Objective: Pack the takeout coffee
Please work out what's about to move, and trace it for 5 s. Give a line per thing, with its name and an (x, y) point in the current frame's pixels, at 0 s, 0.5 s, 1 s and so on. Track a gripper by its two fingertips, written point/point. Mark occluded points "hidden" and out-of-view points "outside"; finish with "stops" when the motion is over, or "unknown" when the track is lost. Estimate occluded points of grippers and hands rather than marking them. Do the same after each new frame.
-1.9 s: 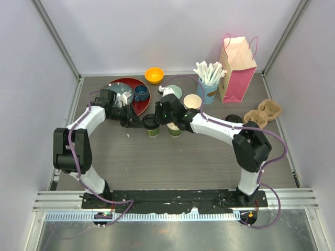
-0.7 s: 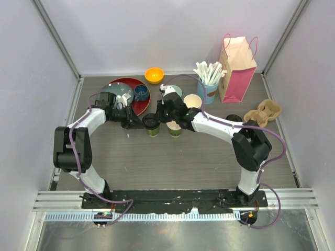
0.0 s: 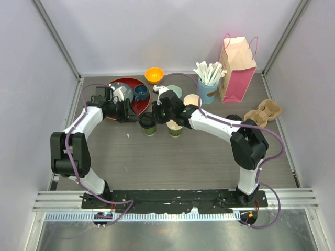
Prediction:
black cup lid: (232, 123) (232, 123) (232, 123) (232, 123) (232, 123) (232, 123) (231, 122) (230, 119) (230, 117) (227, 114) (203, 116)
black cup lid: (232, 122) (232, 122) (232, 122) (232, 122) (232, 122) (232, 122) (231, 121) (230, 118) (230, 116) (227, 112) (204, 115)
robot's left gripper: (136, 121)/(140, 119) (133, 117)/(139, 116) (127, 111)/(136, 110) (127, 111)/(135, 111) (127, 111)/(135, 111) (127, 112)/(135, 112) (126, 112)/(135, 112) (127, 112)/(135, 113) (127, 113)/(135, 113) (128, 112)/(136, 112) (139, 108)/(144, 109)
robot's right gripper: (152, 120)/(155, 119) (150, 110)/(159, 105) (214, 115)/(224, 111) (231, 119)/(235, 110) (235, 128)/(237, 120) (236, 128)/(237, 121) (234, 125)/(234, 124) (232, 124)/(232, 124) (230, 119)/(231, 119) (228, 115)/(228, 115) (227, 108)/(228, 108)

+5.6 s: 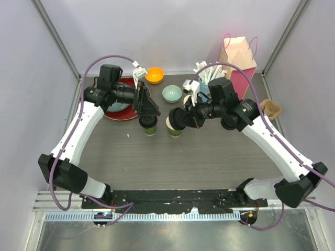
black cup lid: (176, 119) (165, 119) (160, 116) (159, 113) (156, 111) (154, 110) (154, 110) (154, 111) (153, 108) (154, 104) (155, 104)
black cup lid: (178, 119) (168, 119) (168, 117) (173, 112) (200, 100) (215, 116) (232, 120) (236, 124) (236, 124) hidden (236, 124)
robot's left gripper: (159, 109)/(161, 113) (160, 116)/(160, 119) (161, 118)/(161, 118) (161, 115)/(161, 115) (160, 114)/(160, 114) (159, 113)/(159, 113) (158, 113)/(159, 114) (158, 114)/(158, 114) (157, 111)/(157, 111) stops
robot's right gripper: (180, 122)/(180, 122) (170, 124)/(171, 124) (169, 124)/(169, 123) (174, 118)/(174, 118) (199, 103)/(199, 103) (212, 117)/(212, 117) (226, 117)/(226, 117) (229, 114)/(229, 114) (193, 112)/(200, 107) (168, 124)/(171, 111) (157, 116)/(159, 107)

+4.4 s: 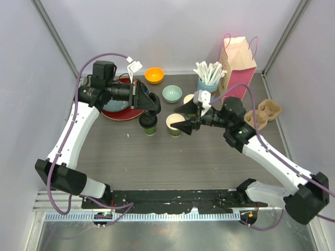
green paper cup: (175, 125) (175, 125) (175, 125) (175, 125) (175, 125) (175, 125) (174, 128) (172, 135) (170, 138) stops
black cup lid: (154, 104) (155, 105) (157, 104) (168, 103) (196, 103) (212, 105) (214, 107) (213, 111) (203, 118) (186, 122) (176, 127)
robot's left gripper: (157, 107)/(157, 107) (158, 109)/(158, 109) (157, 108)/(157, 108) (151, 100)/(157, 105) (154, 112)/(160, 118) (163, 112)/(169, 117) (168, 117)/(171, 120) (167, 128)/(167, 128) (163, 129)/(166, 133) (141, 115)/(150, 121) (126, 113)/(135, 118)
robot's right gripper: (171, 124)/(174, 110) (158, 117)/(160, 106) (157, 112)/(157, 112) (166, 110)/(166, 110) (204, 105)/(204, 105) (212, 108)/(213, 108) (214, 111)/(214, 111) (212, 115)/(212, 115) (201, 123)/(201, 123) (186, 124)/(186, 124) (169, 131)/(169, 131)

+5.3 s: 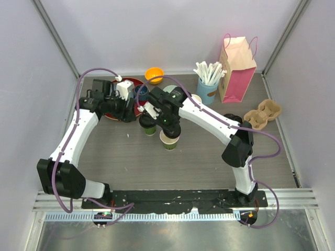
robot's left gripper: (127, 114)/(136, 118) (129, 116)/(137, 120) (129, 116)/(137, 120) (129, 117)/(137, 120) (129, 117)/(137, 121) (129, 117)/(137, 121) (129, 117)/(138, 121) (129, 117)/(137, 121) (129, 118)/(137, 122) (133, 119)/(139, 122) (151, 132)/(155, 134)
robot's right gripper: (171, 134)/(171, 134) (170, 139)/(170, 139) (169, 139)/(170, 138) (168, 140)/(169, 138) (167, 138)/(167, 137) (164, 138)/(164, 138) (166, 136)/(166, 136) (165, 138)/(165, 137) (165, 139)/(166, 136) (162, 134)/(166, 127) (172, 127)/(180, 121)

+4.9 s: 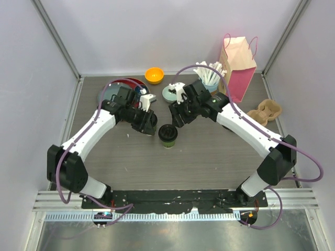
robot's left gripper: (150, 131)/(154, 133) (155, 131)/(158, 131) (157, 131)/(160, 131) (160, 132)/(160, 132) (163, 132)/(163, 132) (161, 136)/(162, 137) (158, 134)/(161, 135) (159, 132)/(162, 133) (161, 132)/(163, 133) (162, 134)/(164, 134) (163, 136)/(164, 136)
robot's right gripper: (173, 125)/(181, 119) (168, 126)/(175, 121) (169, 131)/(175, 126) (170, 130)/(175, 127) (173, 132)/(177, 128) (171, 134)/(175, 129) (170, 137)/(172, 129) (168, 131)/(171, 121) (175, 139)/(183, 133) (175, 137)/(178, 135) (176, 136)/(178, 135)

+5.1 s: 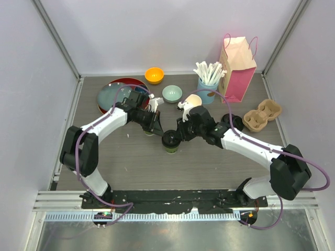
green paper cup: (171, 142) (171, 142) (172, 143) (169, 143) (168, 143) (168, 143) (168, 141) (169, 135) (172, 124) (172, 116) (173, 114)
black cup lid: (171, 139) (171, 139) (173, 139) (169, 139) (168, 139) (168, 139) (168, 138) (169, 131) (172, 120) (172, 111) (173, 109)
robot's left gripper: (163, 136)/(164, 136) (163, 135)/(164, 135) (163, 131)/(165, 132) (164, 127)/(166, 128) (150, 110)/(157, 113) (128, 107)/(138, 108) (128, 108)/(137, 108) (128, 108)/(137, 108) (125, 108)/(134, 108) (126, 112)/(132, 113) (133, 138)/(136, 142)
robot's right gripper: (176, 136)/(178, 135) (176, 136)/(178, 135) (174, 137)/(179, 134) (173, 134)/(180, 128) (170, 144)/(171, 132) (169, 148)/(168, 139) (169, 145)/(169, 142) (167, 138)/(167, 137) (169, 124)/(169, 123) (170, 114)/(170, 114) (168, 116)/(170, 109)

